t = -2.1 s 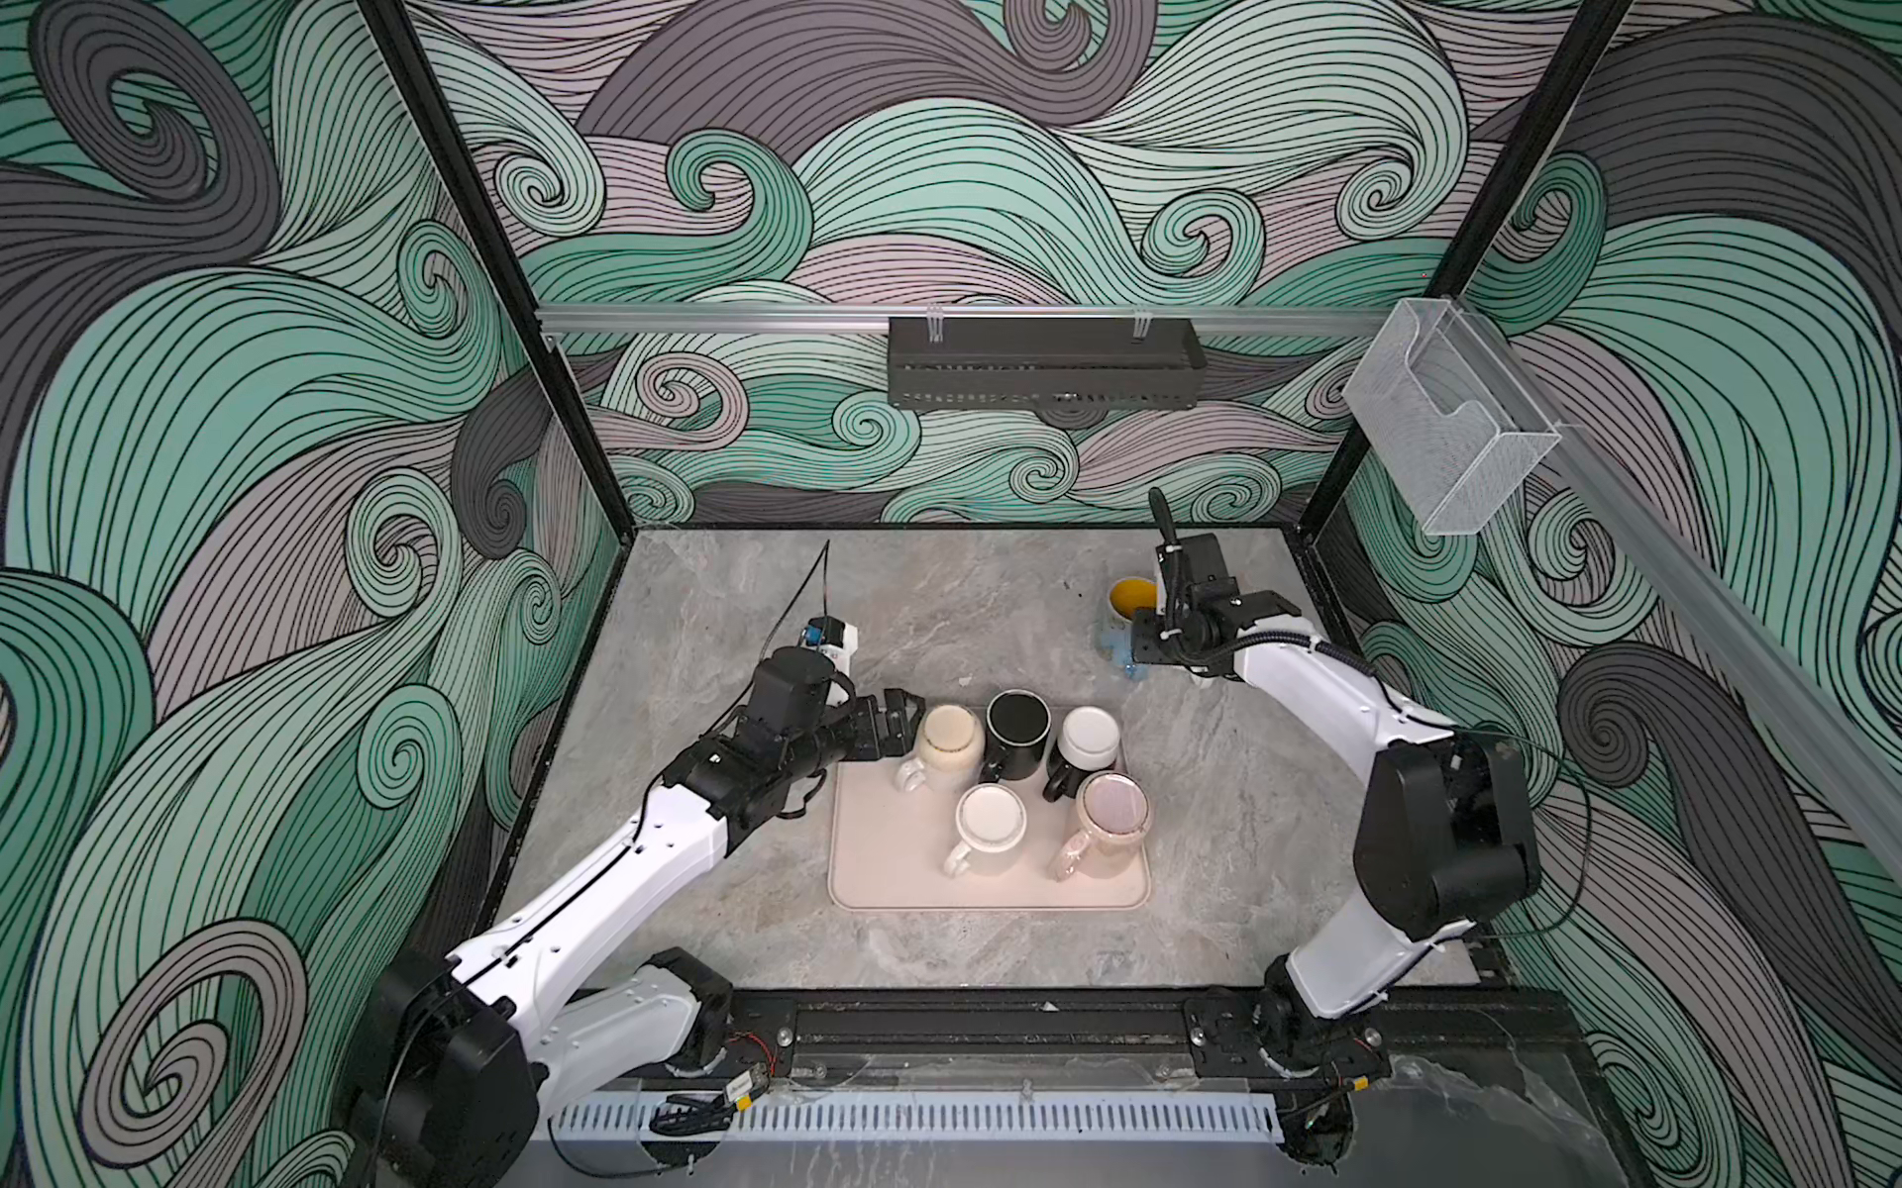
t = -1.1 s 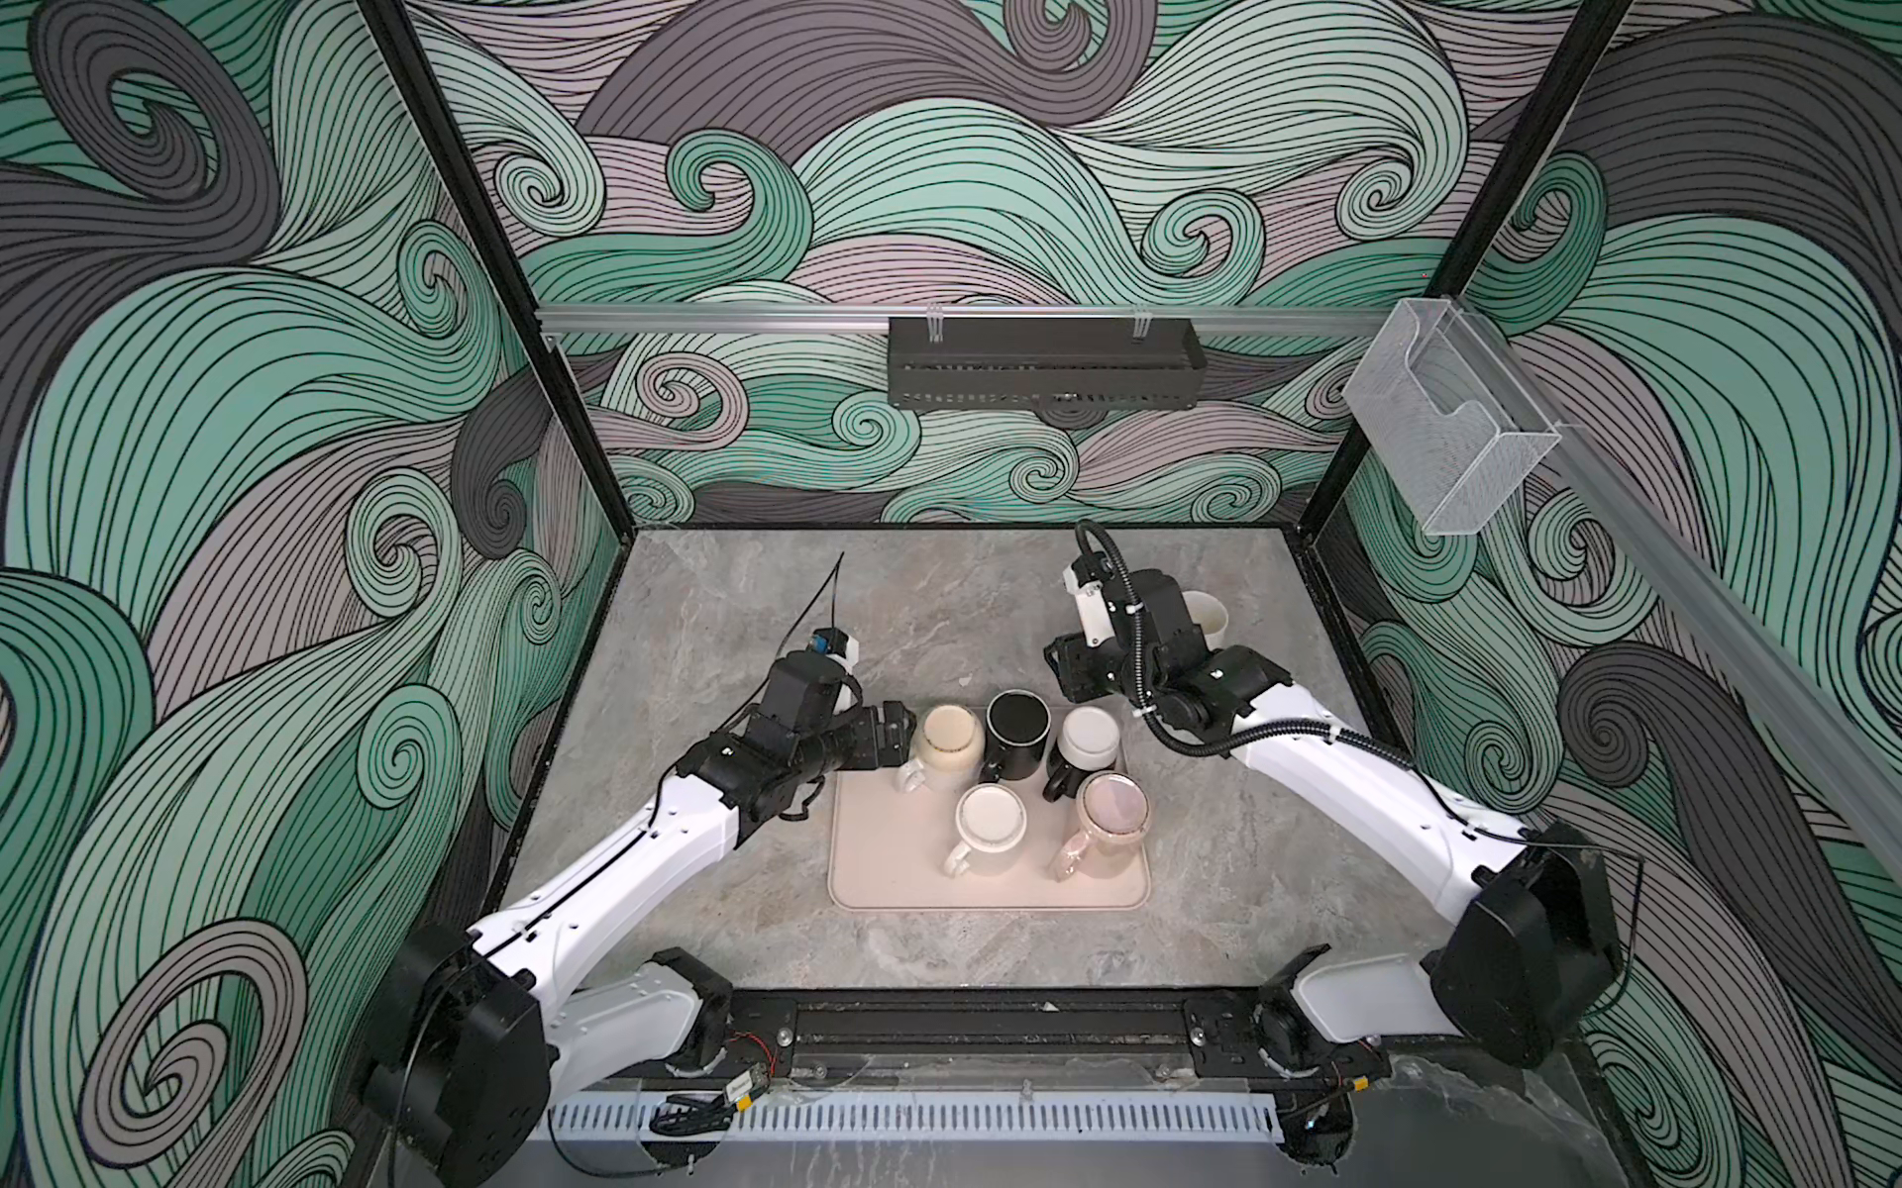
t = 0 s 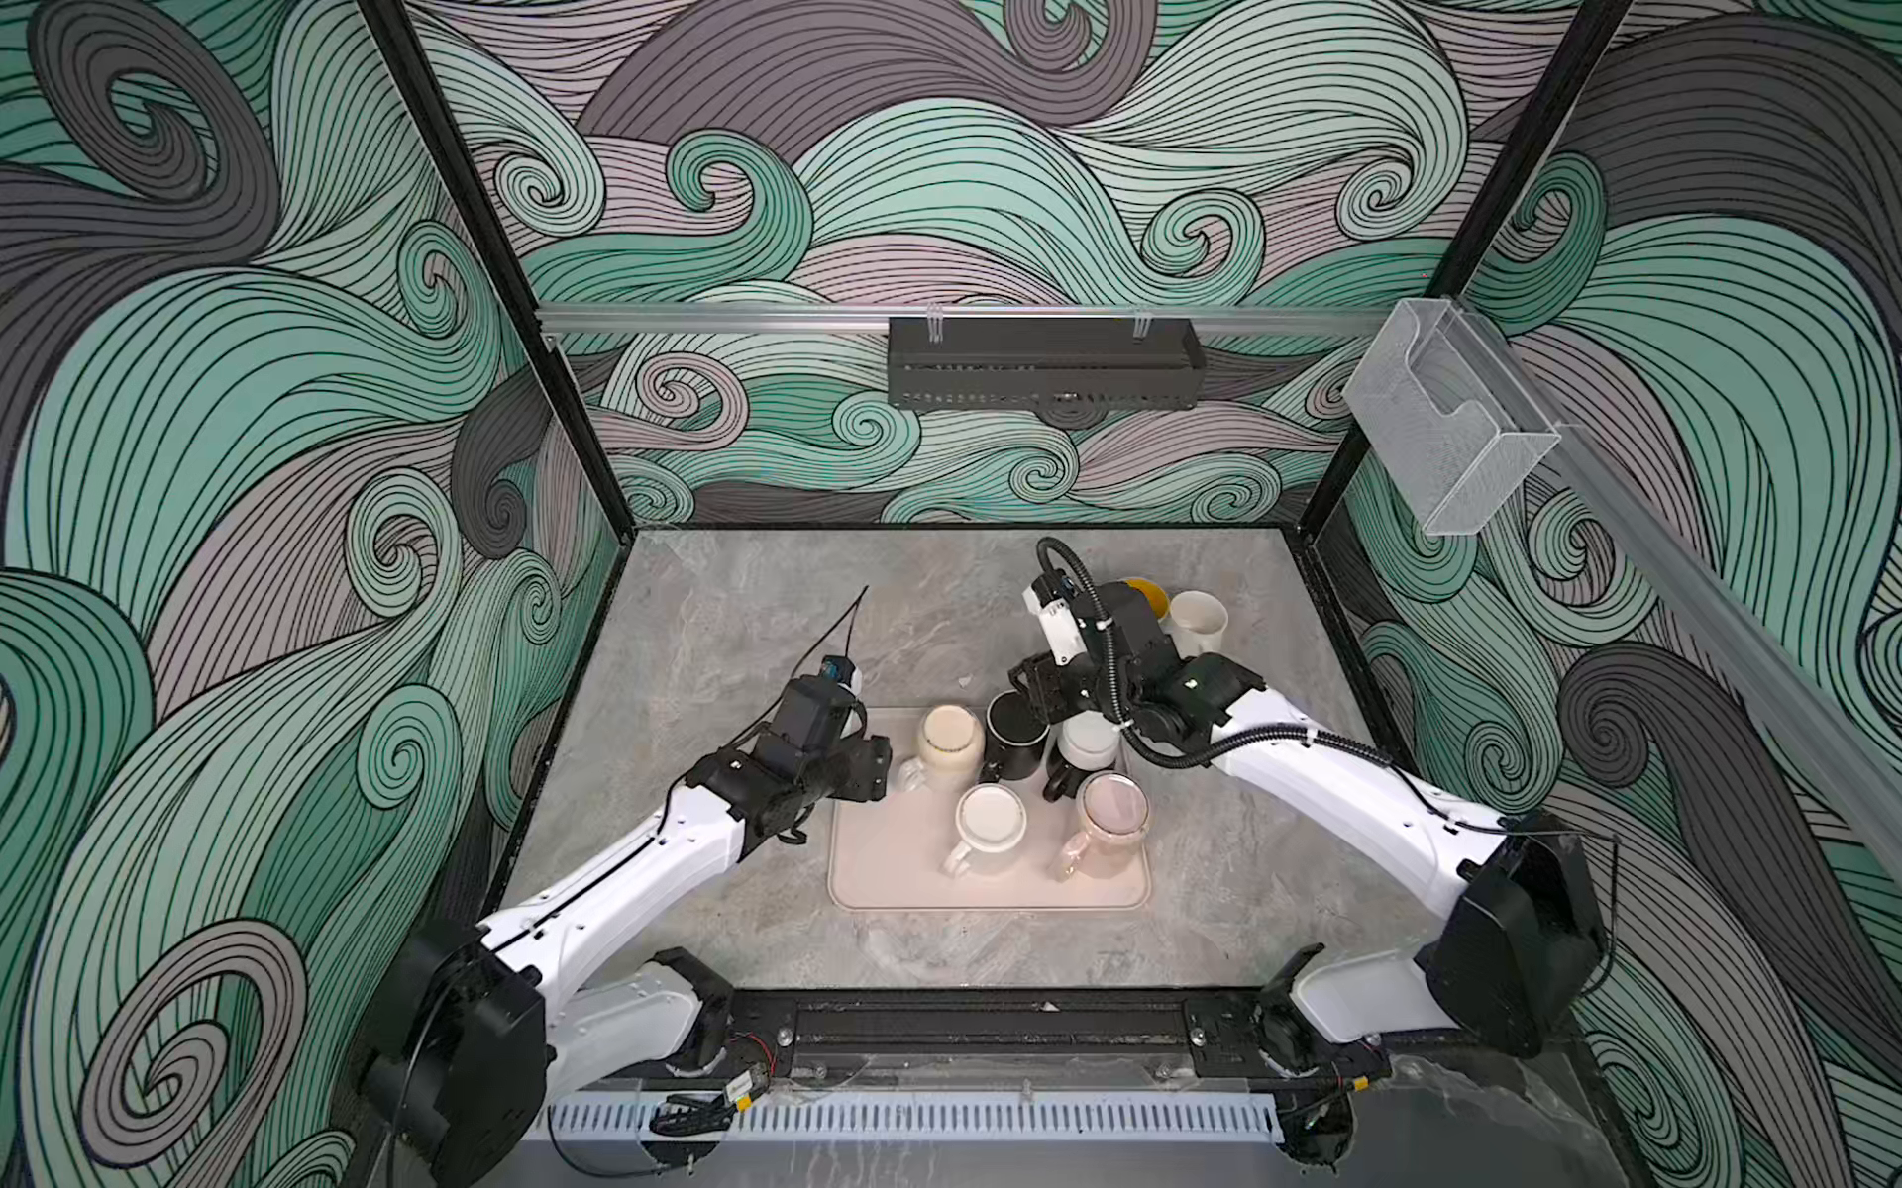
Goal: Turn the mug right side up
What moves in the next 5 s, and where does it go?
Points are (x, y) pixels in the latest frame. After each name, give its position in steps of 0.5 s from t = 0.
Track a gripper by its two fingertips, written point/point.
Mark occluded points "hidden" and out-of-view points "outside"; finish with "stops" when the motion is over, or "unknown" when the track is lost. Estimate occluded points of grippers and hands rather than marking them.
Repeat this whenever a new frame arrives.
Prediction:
cream mug: (945, 745) (945, 745) (945, 745) (945, 745) (945, 745) (944, 745) (939, 742) (926, 719) (908, 664) (891, 581) (889, 568)
robot's left gripper: (834, 749)/(889, 756) (886, 765)/(926, 779) (902, 775)/(936, 790) (907, 774)/(934, 789) (910, 776)/(930, 788) (912, 781)/(928, 790) (914, 782)/(926, 788) (890, 754)/(903, 760) (885, 705)/(898, 710) (883, 627)/(893, 626) (897, 615)/(899, 611)

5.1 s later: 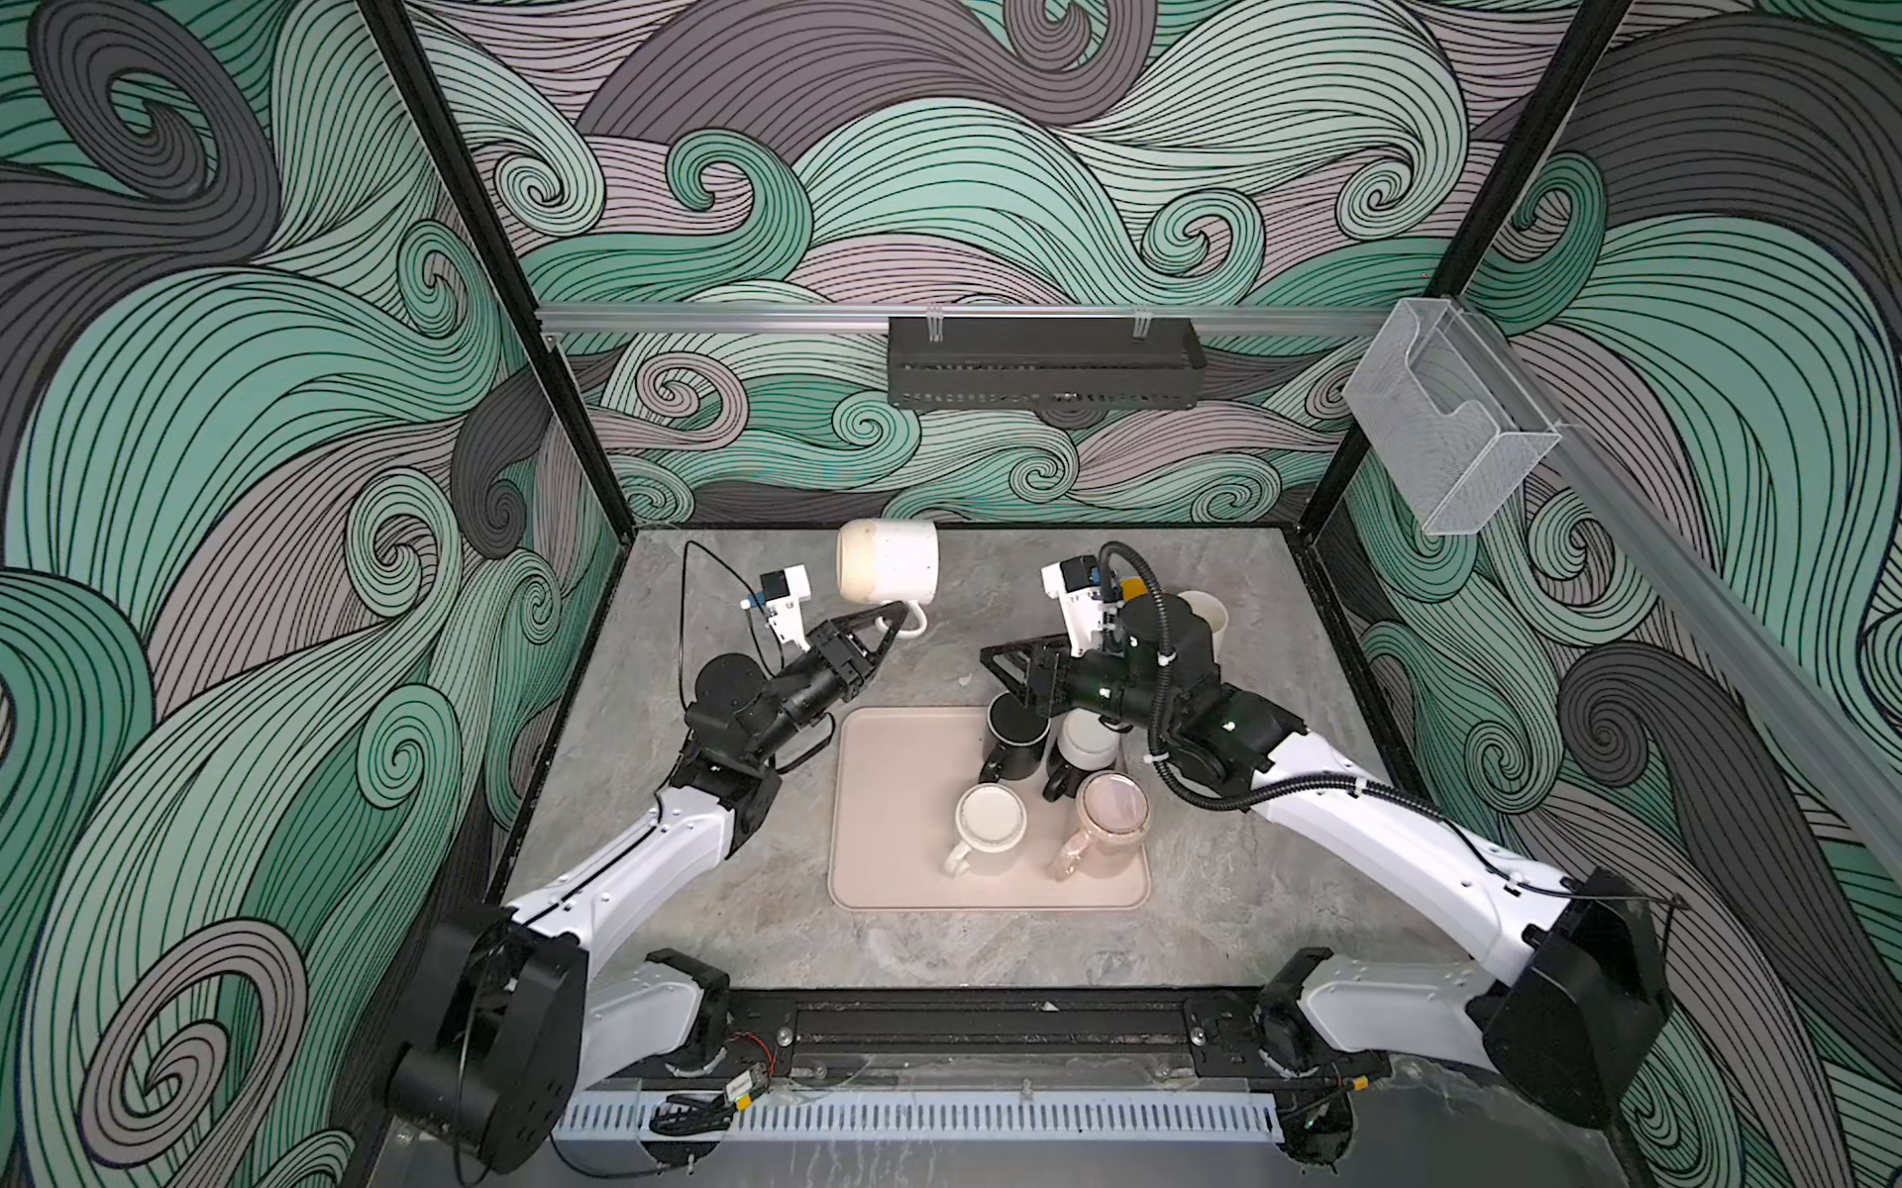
robot's right gripper: (981, 657)/(1002, 652) (976, 613)/(986, 613) (960, 615)/(966, 616) (946, 623)/(950, 625) (939, 625)/(941, 627) (935, 631)/(937, 633) (941, 637)/(943, 639) (943, 637)/(945, 639) (927, 630)/(930, 633) (916, 612)/(917, 614) (902, 606)/(903, 609)

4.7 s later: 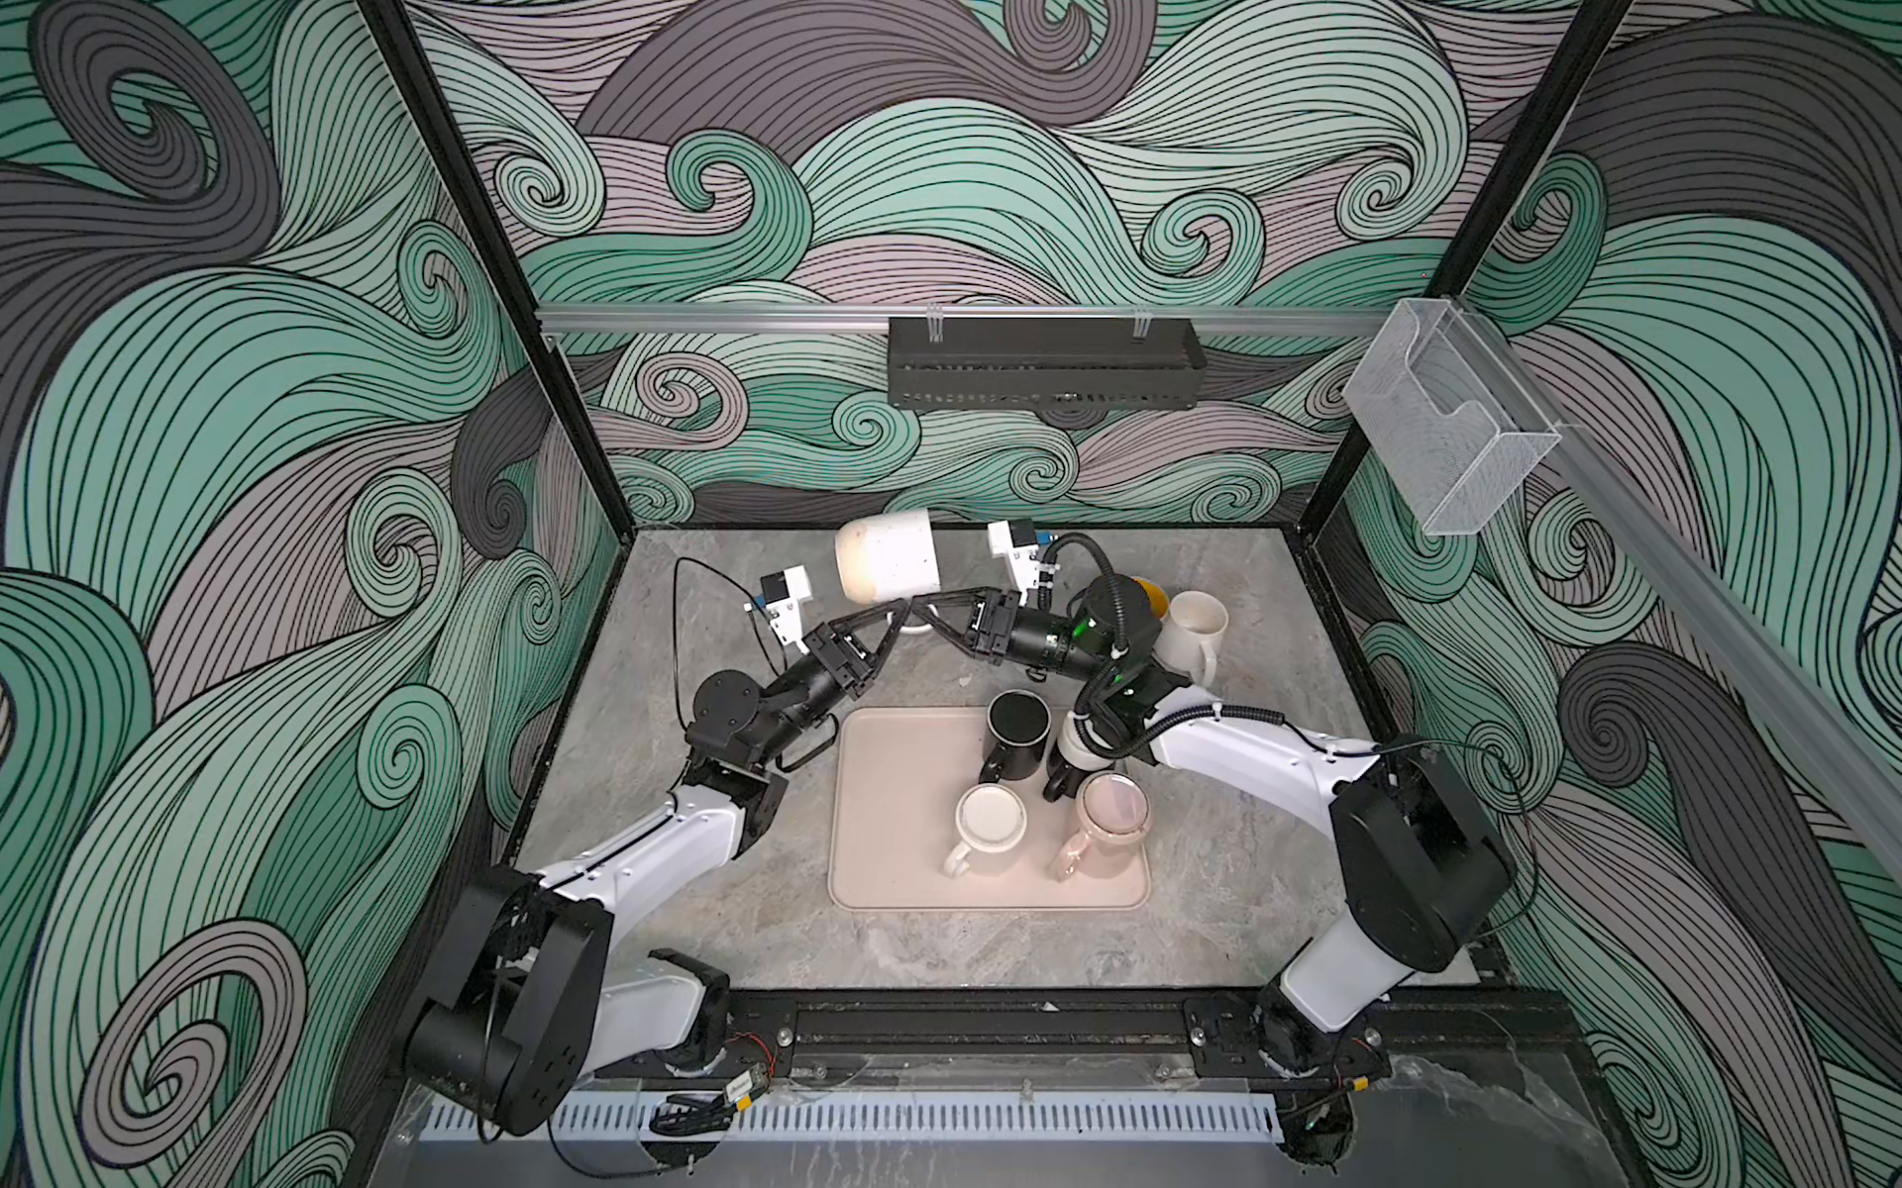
cream mug: (889, 561) (871, 567) (936, 573) (1003, 569) (1045, 575) (1050, 592) (1054, 607) (1062, 621) stops
robot's left gripper: (910, 613)/(910, 610) (887, 644)/(903, 620) (807, 651)/(858, 635) (813, 689)/(876, 678) (836, 705)/(894, 697) (842, 707)/(898, 699) (847, 708)/(902, 700) (849, 711)/(904, 703) stops
robot's right gripper: (910, 606)/(911, 608) (899, 609)/(900, 612) (948, 606)/(953, 611) (1020, 585)/(1031, 585) (1056, 613)/(1068, 612) (1056, 617)/(1067, 615) (1059, 635)/(1069, 634) (1066, 648)/(1077, 646) (1074, 653)/(1085, 652) (1075, 653)/(1086, 652) (1071, 635)/(1099, 633)

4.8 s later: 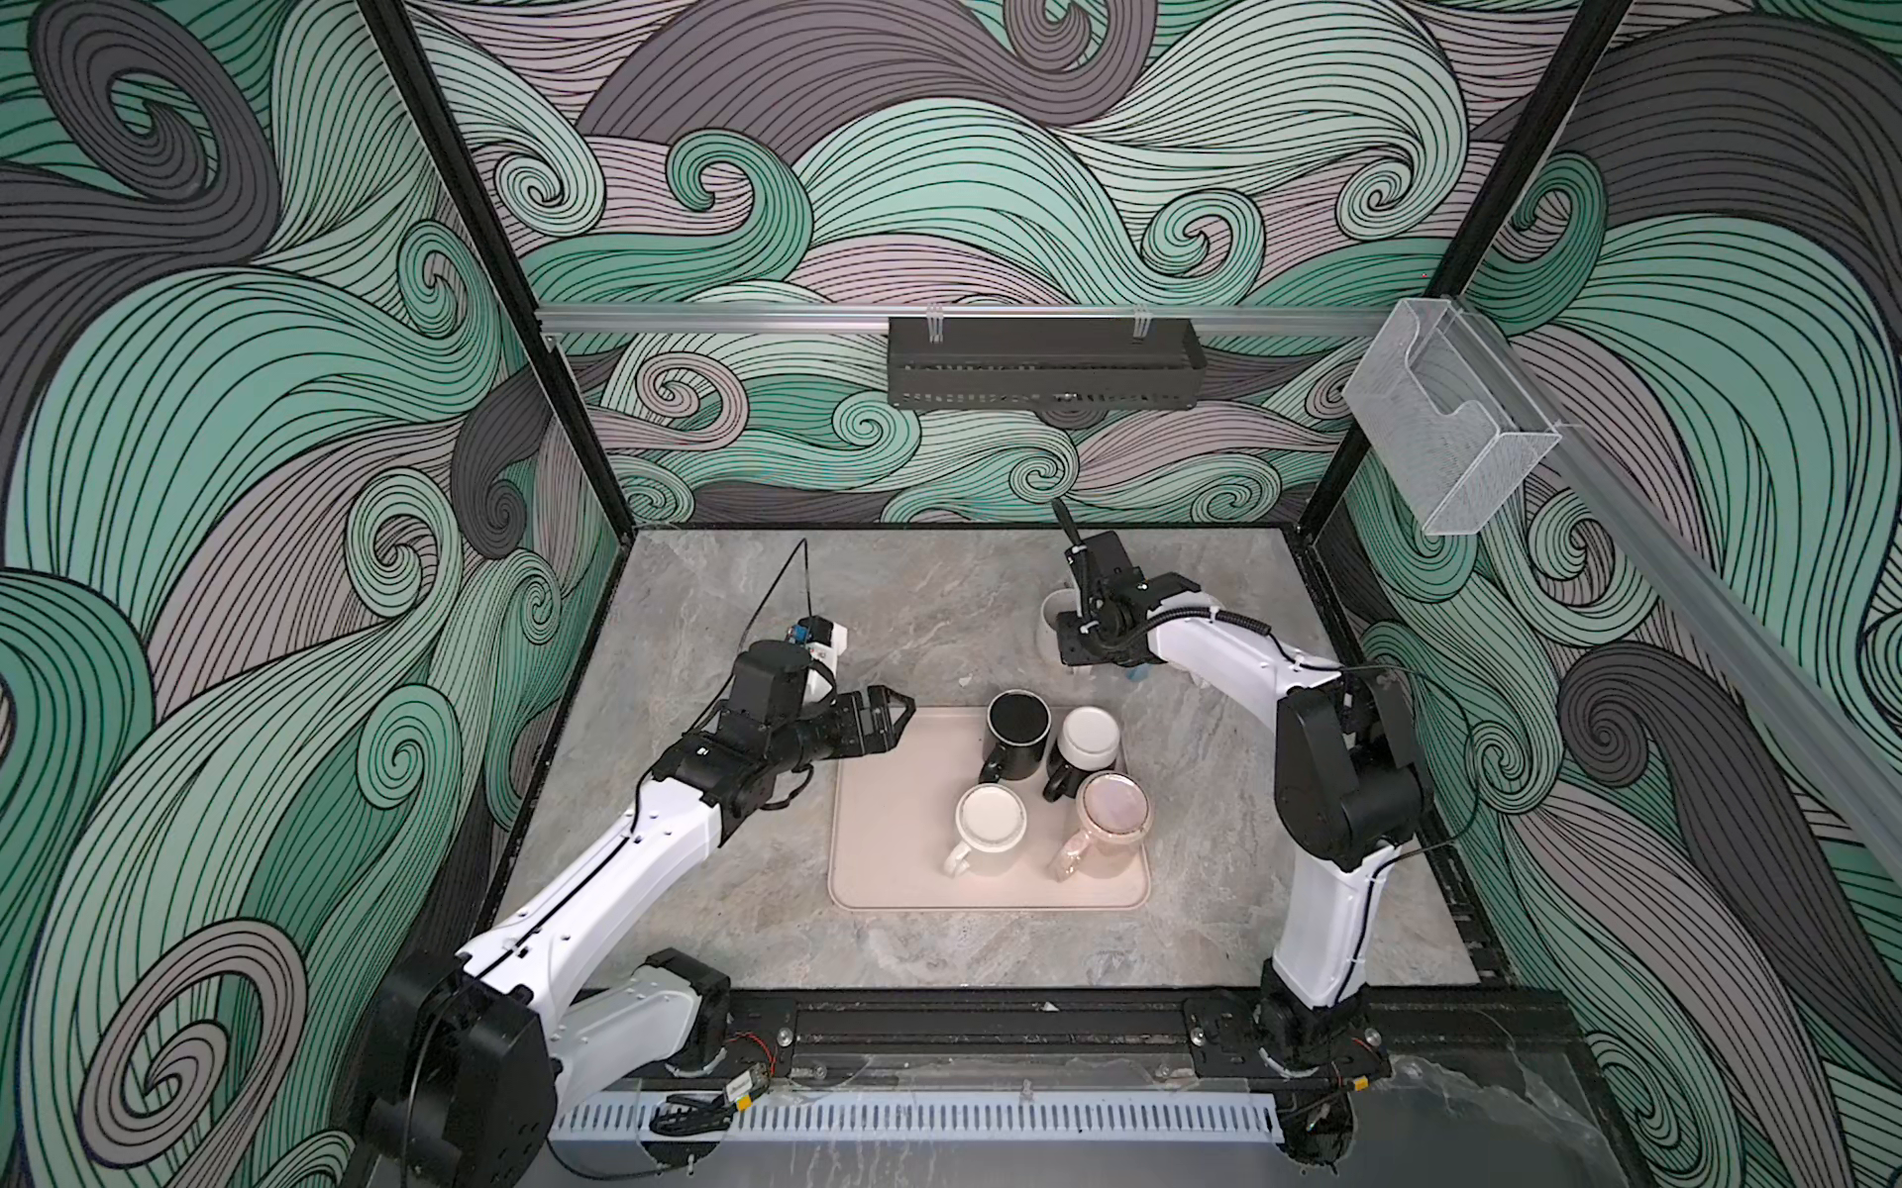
robot's left gripper: (860, 714)/(914, 707) (863, 720)/(917, 713) (866, 723)/(920, 717) (898, 780)/(956, 795) (919, 837)/(962, 862) (935, 840)/(972, 864) (947, 840)/(977, 858) stops
robot's right gripper: (1070, 647)/(1093, 645) (1074, 629)/(1102, 628) (1020, 656)/(1048, 648) (1025, 692)/(1052, 685) (1035, 691)/(1062, 684) (1035, 693)/(1062, 685) stops

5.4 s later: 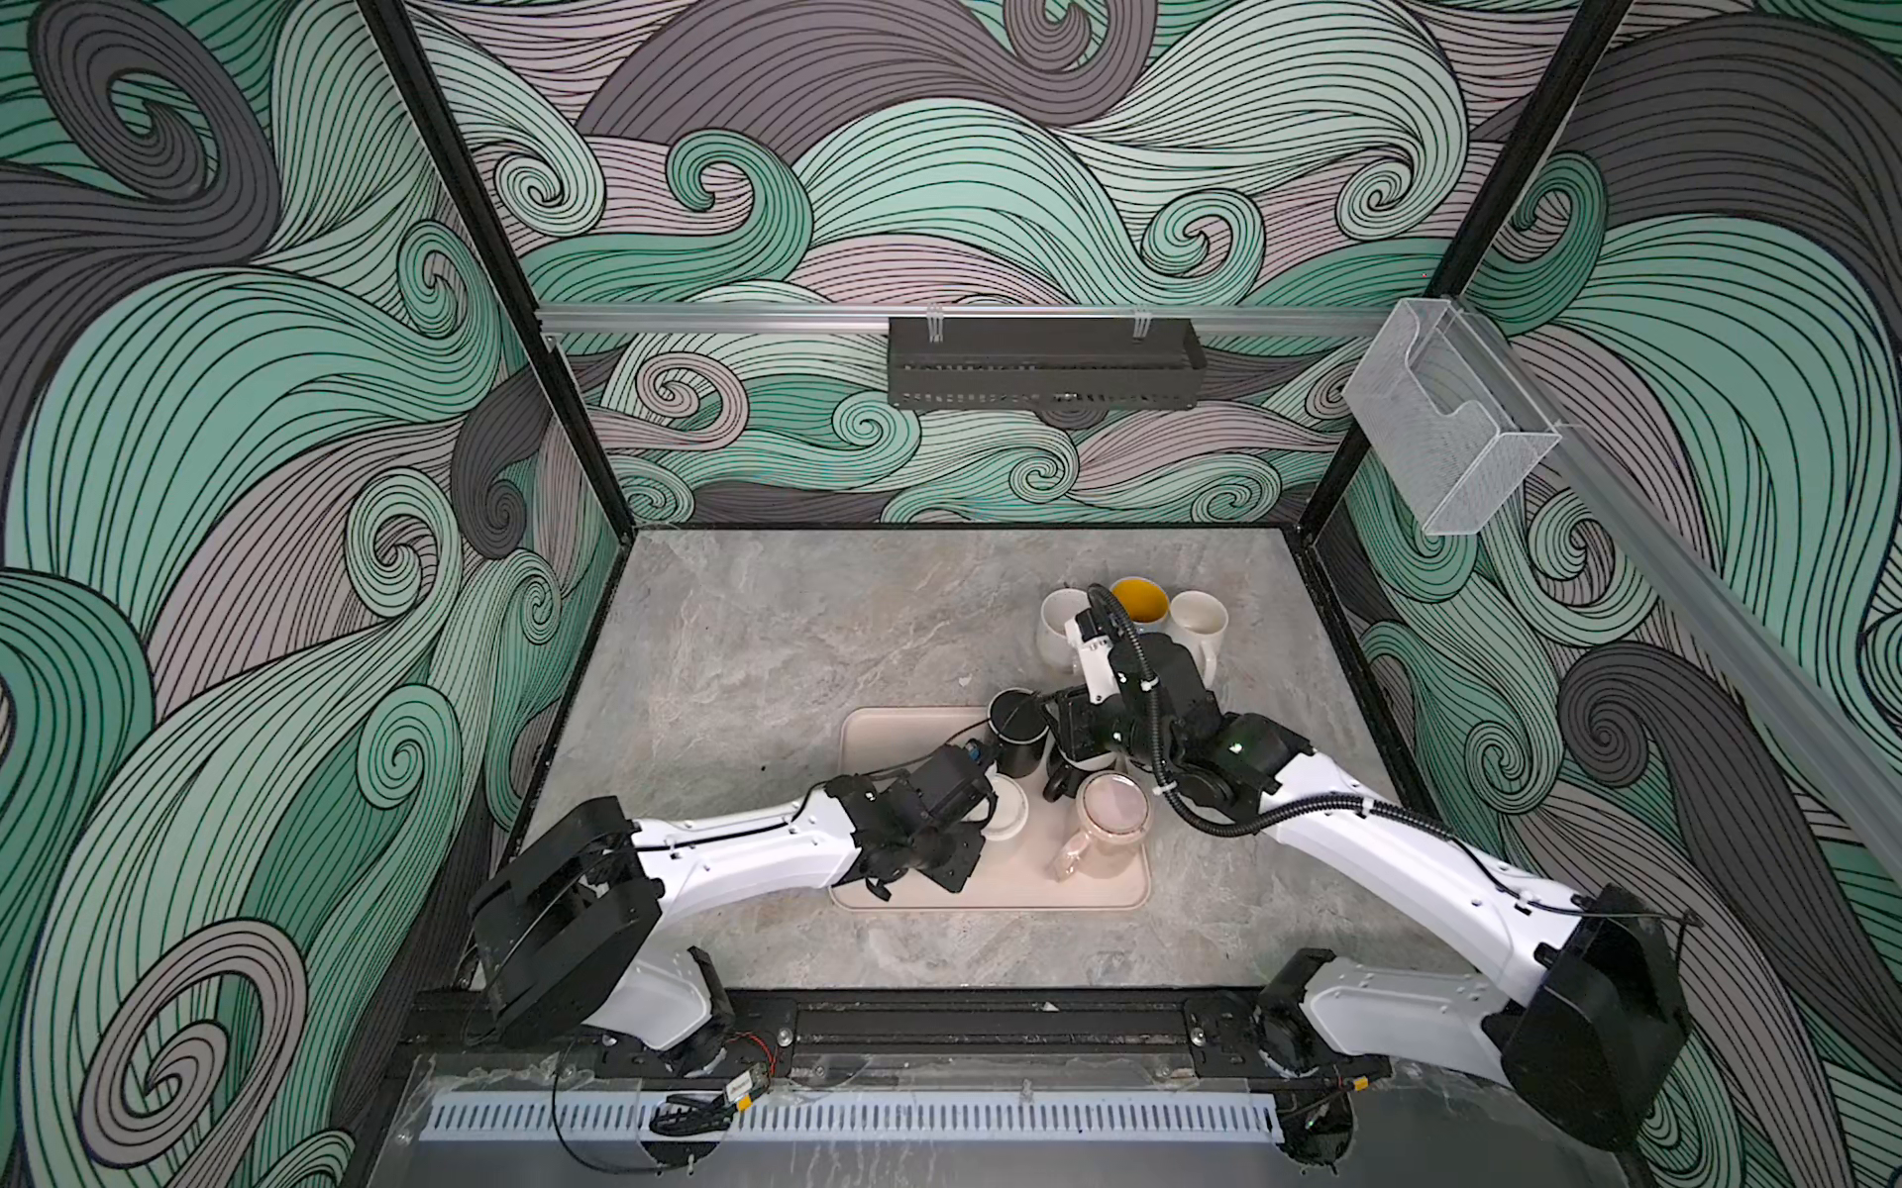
white mug with red interior: (990, 817) (993, 808) (982, 797) (966, 792) (931, 729) (912, 611) (948, 590) (957, 585) stops
robot's left gripper: (952, 840)/(971, 852) (960, 834)/(976, 845) (959, 832)/(970, 840) (944, 836)/(954, 843) (911, 772)/(922, 776) (920, 638)/(922, 636) (942, 623)/(940, 620) (952, 630)/(950, 627) (965, 627)/(964, 624) (970, 626)/(969, 624) (944, 644)/(957, 627)
robot's right gripper: (1038, 704)/(1064, 698) (1041, 706)/(1067, 700) (1042, 708)/(1068, 702) (1046, 704)/(1071, 699) (1037, 702)/(1061, 698) (1010, 665)/(1024, 668) (998, 640)/(1003, 647) (992, 624)/(991, 632) (982, 618)/(980, 626) stops

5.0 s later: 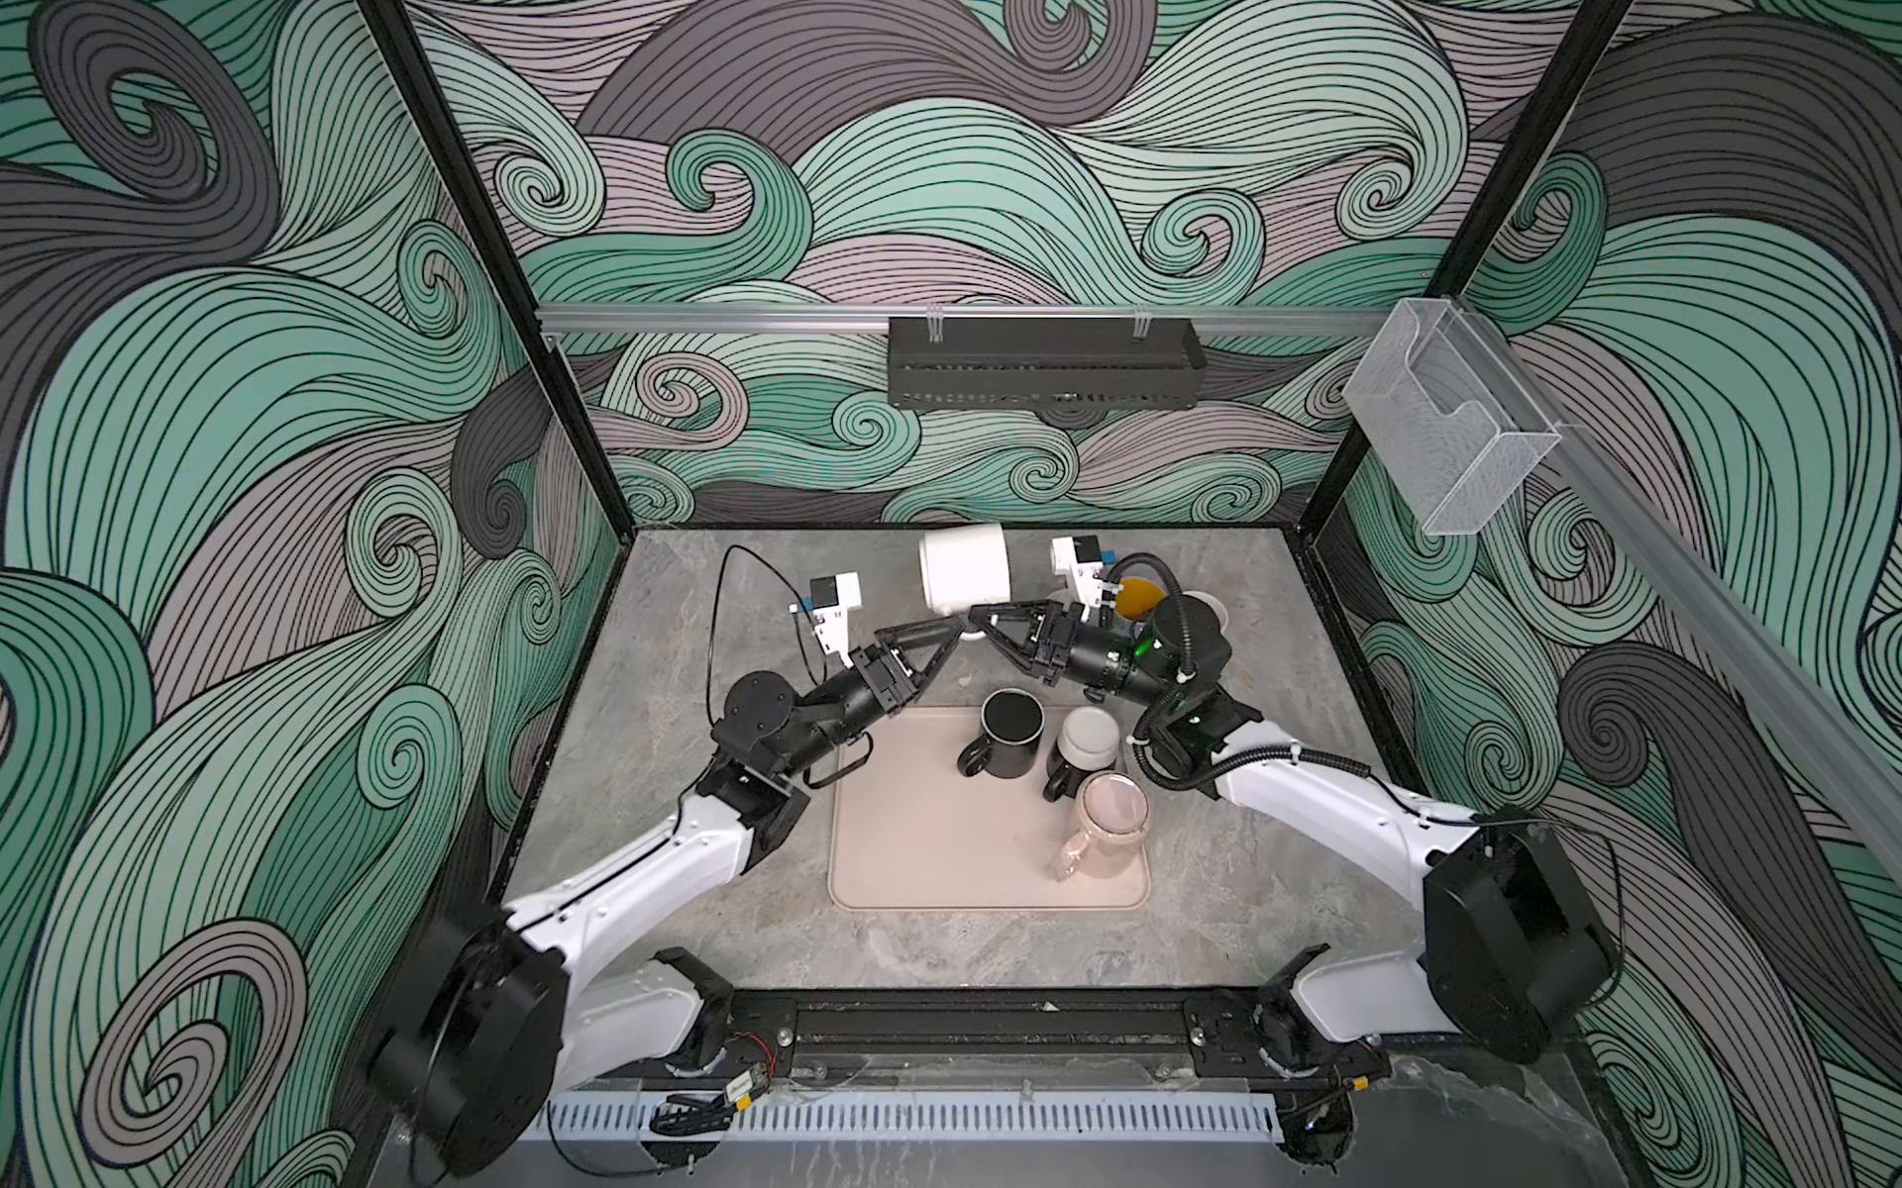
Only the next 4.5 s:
white mug with red interior: (963, 573) (1002, 576) (1010, 600) (1011, 601) (1012, 607) (1005, 615) (1002, 625) stops
robot's left gripper: (953, 637)/(960, 623) (828, 703)/(893, 683) (829, 721)/(898, 711) (854, 747)/(920, 743) stops
robot's right gripper: (971, 613)/(971, 617) (1004, 618)/(1010, 619) (1019, 640)/(1029, 640) (1015, 637)/(1024, 635) (1018, 635)/(1028, 634) (1007, 639)/(1016, 638) (1006, 653)/(1015, 651) (1012, 659)/(1021, 657) (1012, 659)/(1024, 657) (1009, 646)/(1038, 643)

